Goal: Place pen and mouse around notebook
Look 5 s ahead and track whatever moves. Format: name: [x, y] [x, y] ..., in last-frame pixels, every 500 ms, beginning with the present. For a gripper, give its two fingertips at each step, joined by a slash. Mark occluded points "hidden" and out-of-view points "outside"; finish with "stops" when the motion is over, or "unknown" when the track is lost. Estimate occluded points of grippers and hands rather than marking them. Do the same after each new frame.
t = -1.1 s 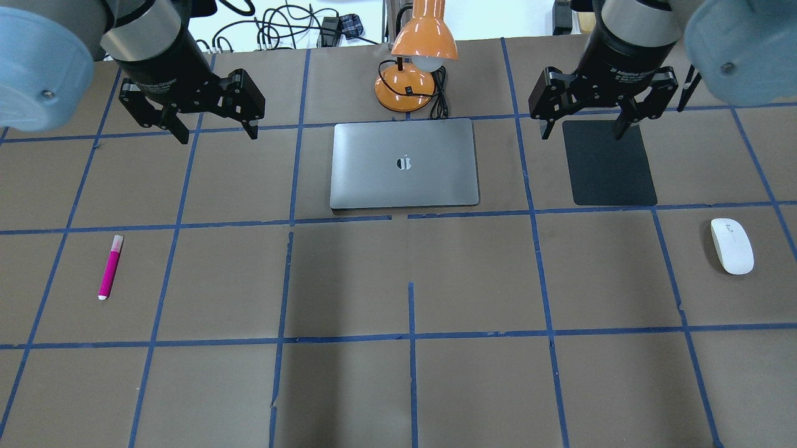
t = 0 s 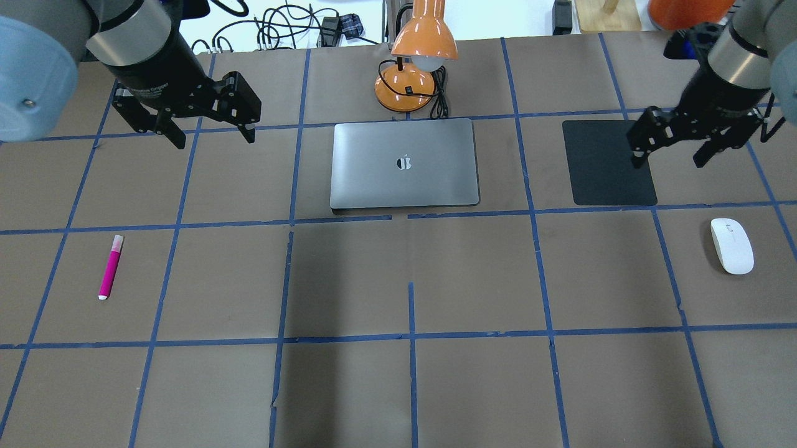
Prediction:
pink pen: [111, 268] [111, 268] [111, 267] [109, 267] [107, 266] [108, 264] [165, 239] [231, 239] [303, 253] [375, 266] [404, 272]
white computer mouse: [732, 245] [732, 245] [732, 245] [734, 238] [736, 231] [736, 222] [659, 165] [627, 149] [618, 155] [609, 161] [605, 163]
robot's left gripper: [186, 145]/[249, 139] [121, 193]/[174, 191] [68, 243]/[111, 248] [84, 264]/[121, 267] [101, 269]/[122, 270] [106, 267]/[114, 267] [153, 239]/[161, 237] [249, 231]/[256, 225] [345, 256]/[348, 248] [393, 272]/[394, 263] [409, 278]/[410, 270]
robot's right gripper: [636, 164]/[694, 164] [700, 202]/[748, 198] [713, 241]/[758, 238] [708, 256]/[754, 255] [716, 257]/[748, 256] [722, 235]/[754, 234] [645, 163]/[677, 162] [598, 164]/[626, 163] [591, 169]/[623, 169] [593, 145]/[638, 143] [601, 127]/[657, 126]

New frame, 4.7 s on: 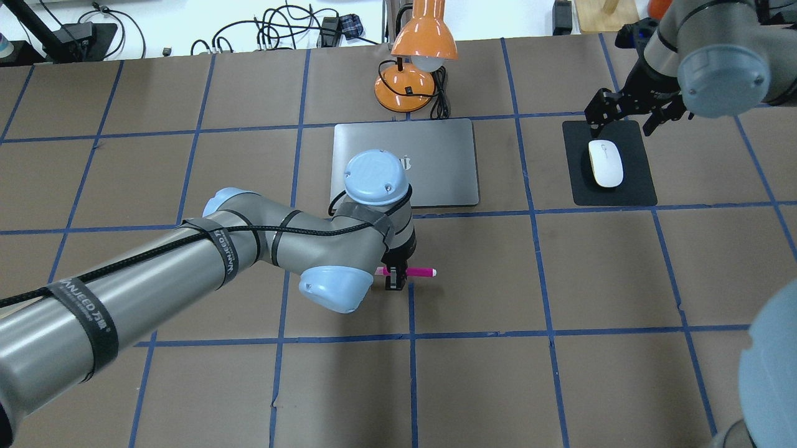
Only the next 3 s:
robot's left gripper: [401, 276]/[402, 268] [410, 278]/[411, 270] [405, 271]/[412, 235] [375, 248]/[407, 209] [271, 243]/[328, 212] [183, 202]/[249, 190] [160, 168]/[226, 163]
robot's right gripper: [595, 134]/[643, 133] [602, 125]/[664, 125] [561, 126]/[626, 127] [543, 131]/[607, 128] [545, 132]/[609, 126] [544, 132]/[607, 125] [547, 137]/[611, 131]

